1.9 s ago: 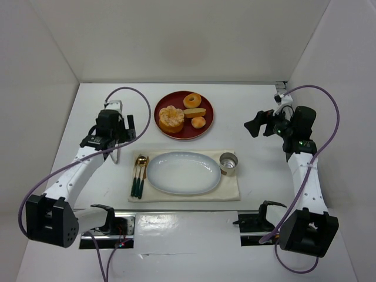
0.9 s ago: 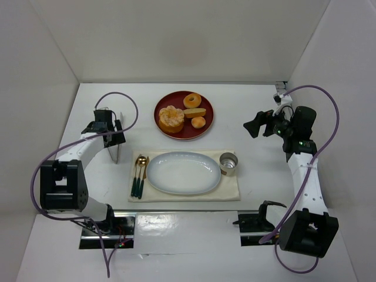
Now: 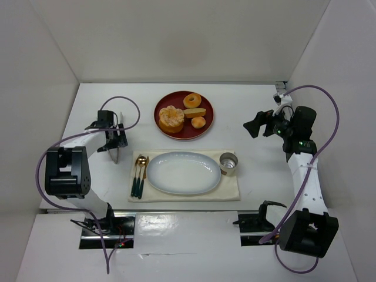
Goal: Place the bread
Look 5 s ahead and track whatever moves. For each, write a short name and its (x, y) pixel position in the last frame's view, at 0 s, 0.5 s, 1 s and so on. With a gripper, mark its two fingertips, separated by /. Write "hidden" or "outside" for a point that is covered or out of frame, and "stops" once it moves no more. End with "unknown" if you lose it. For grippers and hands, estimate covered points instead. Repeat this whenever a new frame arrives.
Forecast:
metal tongs: (113, 138) (113, 138) (115, 138) (115, 136) (130, 109) (157, 108) (179, 118) (187, 116) (188, 112) (180, 115) (190, 119)
left gripper: (102, 137)/(123, 133) (102, 137)/(122, 133) (107, 137)/(120, 135) (111, 137)/(118, 136) (125, 116)/(133, 116) (146, 113)/(152, 117) (168, 119)/(172, 125) (178, 116)/(183, 122) (182, 112)/(187, 118) (176, 115)/(181, 120) (184, 118)/(192, 125)

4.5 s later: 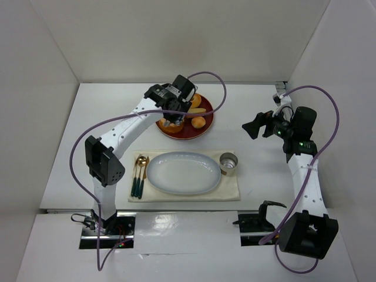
metal tongs: (180, 115) (190, 119) hidden hidden hidden hidden hidden (187, 120) (186, 120) hidden (187, 118)
slice of bread: (194, 113) hidden hidden hidden hidden hidden hidden hidden hidden hidden (201, 102)
left gripper: (176, 115)/(181, 120) (184, 118)/(192, 124) (188, 119)/(197, 126) (188, 120)/(197, 127) (188, 120)/(197, 127) (188, 121)/(197, 128) (185, 120)/(194, 127) (183, 120)/(190, 126) (181, 120)/(187, 126) (180, 116)/(186, 122) (178, 122)/(185, 127)

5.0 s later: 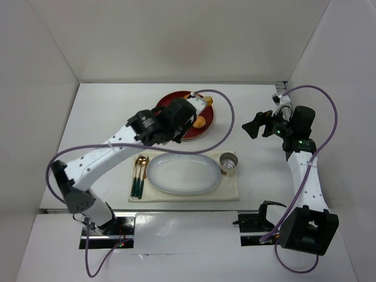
metal tongs: (187, 118) (166, 160) (170, 168) (172, 171) (172, 173) (161, 162) (139, 129) hidden (115, 124) (116, 135) (116, 136)
slice of bread: (201, 102) (187, 144) (190, 159) (192, 165) (193, 169) stops
left gripper: (178, 124)/(184, 129) (159, 160)/(163, 166) (168, 165)/(171, 171) (172, 168)/(174, 175) (172, 170)/(174, 177) (159, 159)/(164, 167) (133, 133)/(140, 136) (112, 124)/(120, 125) (111, 126)/(119, 126) (110, 130)/(123, 130) (110, 114)/(129, 113)

